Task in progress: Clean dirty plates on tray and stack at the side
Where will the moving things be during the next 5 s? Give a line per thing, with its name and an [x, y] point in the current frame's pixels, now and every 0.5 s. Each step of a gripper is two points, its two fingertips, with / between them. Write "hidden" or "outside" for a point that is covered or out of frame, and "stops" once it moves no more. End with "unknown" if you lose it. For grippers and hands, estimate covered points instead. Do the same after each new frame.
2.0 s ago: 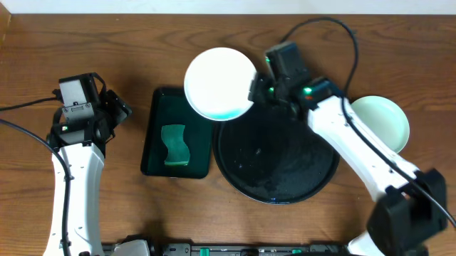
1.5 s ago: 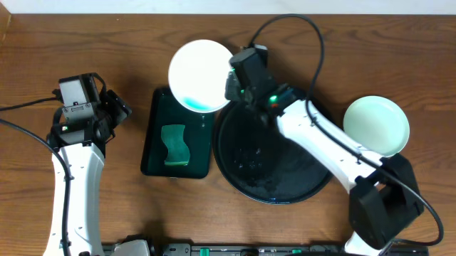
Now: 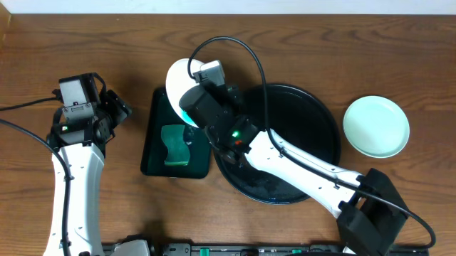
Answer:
white plate: [195, 93] [196, 98] [189, 96] [187, 89] [189, 89] [190, 90] [190, 90] [190, 90] [190, 90] [186, 91] [183, 92]
robot's right gripper: [221, 83]/[221, 83] [217, 86]/[217, 86] [205, 85]/[205, 85] [203, 81]/[203, 81] [199, 82]/[199, 82] [199, 82]/[199, 82] [199, 82]/[199, 82] [199, 82]/[199, 82] [199, 82]/[199, 82] [197, 83]/[197, 83] [193, 86]/[193, 86]

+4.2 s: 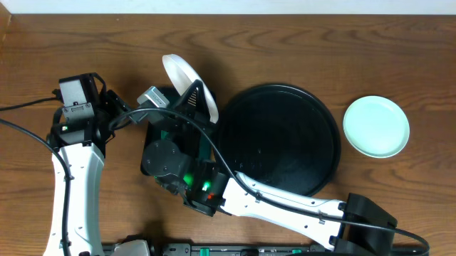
white plate: [190, 90] [183, 92] [183, 91] [183, 91] [192, 94] [198, 100] [200, 105] [209, 109] [222, 114] [236, 118] [253, 120]
robot's right gripper: [199, 82]/[199, 82] [195, 85]/[195, 85] [193, 85]/[193, 85] [193, 86]/[193, 86] [196, 86]/[196, 86] [211, 86]/[211, 86] [214, 88]/[214, 88] [214, 90]/[214, 90] [242, 87]/[242, 87] [262, 91]/[262, 91] [300, 94]/[300, 94]

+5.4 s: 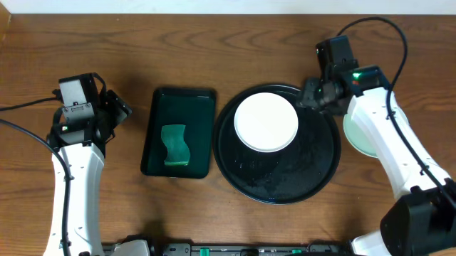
white plate: [266, 122] [266, 122] [265, 123] [264, 123] [264, 123] [264, 123] [264, 123] [264, 123] [263, 122] [265, 120] [283, 121]
robot's right gripper: [299, 96]/[325, 104] [282, 116]/[313, 123] [286, 121]/[305, 126] [290, 124]/[299, 126] [290, 126]/[296, 128] [293, 127]/[294, 127] [294, 127]/[294, 127] [292, 127]/[295, 128] [289, 123]/[289, 123] [296, 115]/[296, 115] [318, 116]/[318, 116]

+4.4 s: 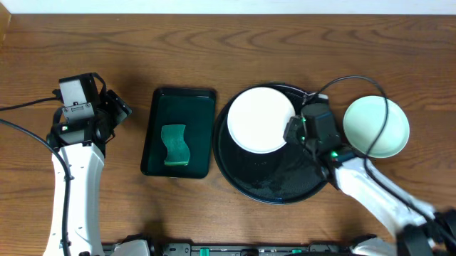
white plate: [261, 120] [280, 121] [301, 123] [321, 126] [314, 118] [282, 100] [260, 104] [270, 94] [286, 92] [308, 97] [330, 99]
robot's right gripper: [293, 118]/[293, 118] [315, 115]/[315, 115] [335, 127]/[335, 127] [360, 132]/[360, 132] [349, 112]/[349, 112] [292, 86]/[292, 86] [259, 87]/[259, 87] [277, 81]/[277, 81] [300, 86]/[300, 86] [322, 104]/[322, 104] [398, 109]/[398, 109]

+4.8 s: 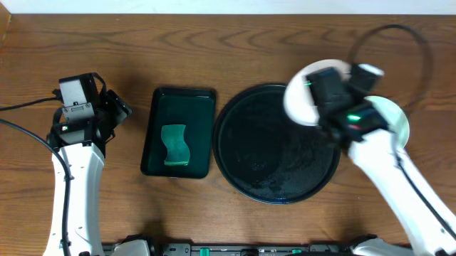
white plate: [321, 93] [344, 108] [368, 123] [381, 132] [380, 133] [380, 133] [381, 132] [378, 130] [376, 128] stops
robot's right gripper: [355, 99]/[355, 99] [444, 133]/[444, 133] [424, 148]/[424, 148] [410, 156]/[410, 156] [406, 155]/[411, 162] [406, 163]/[406, 163] [400, 171]/[400, 171] [396, 161]/[396, 161] [391, 161]/[392, 162] [379, 148]/[392, 161] [374, 126]/[406, 143]

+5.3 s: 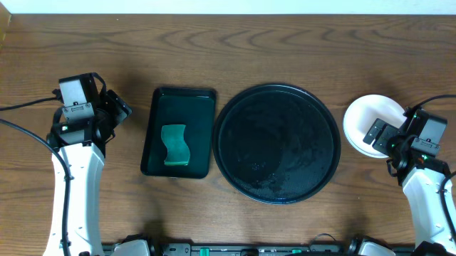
robot's right gripper: [373, 127]/[405, 144] [373, 127]/[405, 144] [373, 127]/[405, 144] [386, 124]/[423, 142] [381, 142]/[421, 159] [379, 137]/[425, 147] [377, 135]/[425, 138] [354, 136]/[395, 138] [332, 146]/[372, 144] stops

